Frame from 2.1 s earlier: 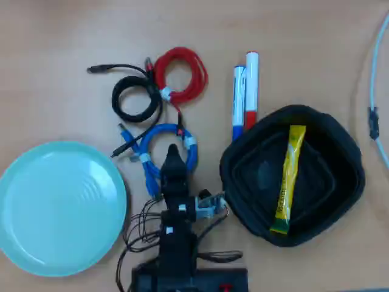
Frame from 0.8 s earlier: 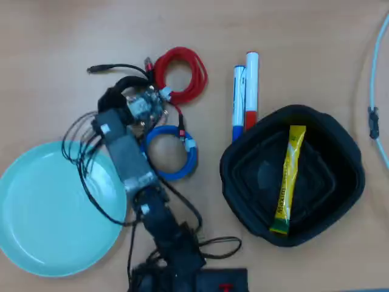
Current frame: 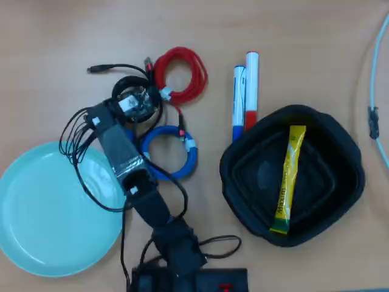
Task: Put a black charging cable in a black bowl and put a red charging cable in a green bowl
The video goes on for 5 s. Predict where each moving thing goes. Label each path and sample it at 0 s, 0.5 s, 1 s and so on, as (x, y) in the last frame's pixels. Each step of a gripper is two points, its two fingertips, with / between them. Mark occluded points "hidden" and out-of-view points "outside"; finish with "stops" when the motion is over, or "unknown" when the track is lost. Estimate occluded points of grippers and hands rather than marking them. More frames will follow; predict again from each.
black charging cable: (135, 99) (135, 99) (135, 99) (132, 102) (127, 107) (118, 106) (156, 111) (201, 116) (247, 124) (296, 161) (274, 159)
red charging cable: (179, 78) (179, 78) (179, 78) (175, 80) (168, 82) (165, 85) stops
shallow green bowl: (60, 209) (60, 209) (60, 209) (58, 211) (55, 215) stops
robot gripper: (109, 122)/(126, 109) (108, 117)/(126, 104) (109, 117)/(126, 105) (111, 117)/(124, 108) (113, 116)/(119, 112) (104, 113)/(109, 109) (140, 116)/(146, 115) (184, 120)/(189, 121) (228, 127)/(234, 130) (277, 168)/(282, 174) (251, 151)/(265, 166)

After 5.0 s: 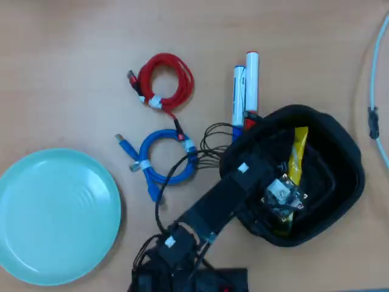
red charging cable: (165, 85) (165, 85) (165, 85) (165, 85) (165, 85) (160, 89) (153, 95) stops
robot gripper: (253, 153)/(267, 169) (219, 127)/(232, 134) (146, 98)/(162, 95) (137, 99)/(156, 93) (134, 102)/(154, 95) (136, 102)/(150, 97) (137, 101)/(143, 99) (134, 100)/(143, 97) (128, 97)/(142, 92) (123, 99)/(142, 91) (121, 104)/(140, 94)

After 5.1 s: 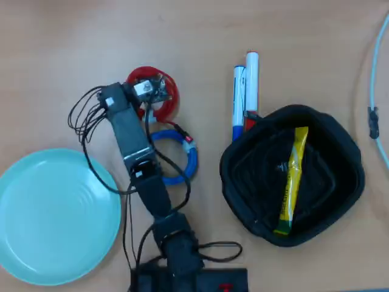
red charging cable: (153, 97) (153, 97) (149, 100) (144, 106) (112, 114) (62, 130) (25, 197) (35, 216) (48, 225) (57, 232) (57, 232)
robot gripper: (120, 105)/(140, 95) (122, 107)/(141, 98) (124, 108)/(137, 101) (125, 107)/(130, 103) (95, 121)/(100, 117) (48, 148)/(52, 143) (13, 213)/(14, 207) (15, 227)/(17, 211) (37, 172)/(42, 159) (75, 110)/(81, 105) (124, 88)/(129, 87)

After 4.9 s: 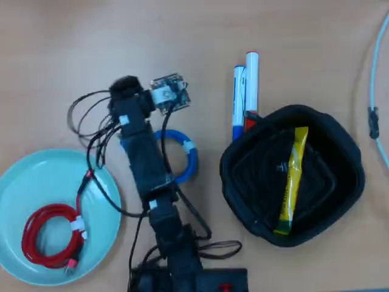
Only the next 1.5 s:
robot gripper: (122, 85)/(126, 83) (142, 110)/(146, 108) (162, 134)/(165, 133) (182, 158)/(185, 158)

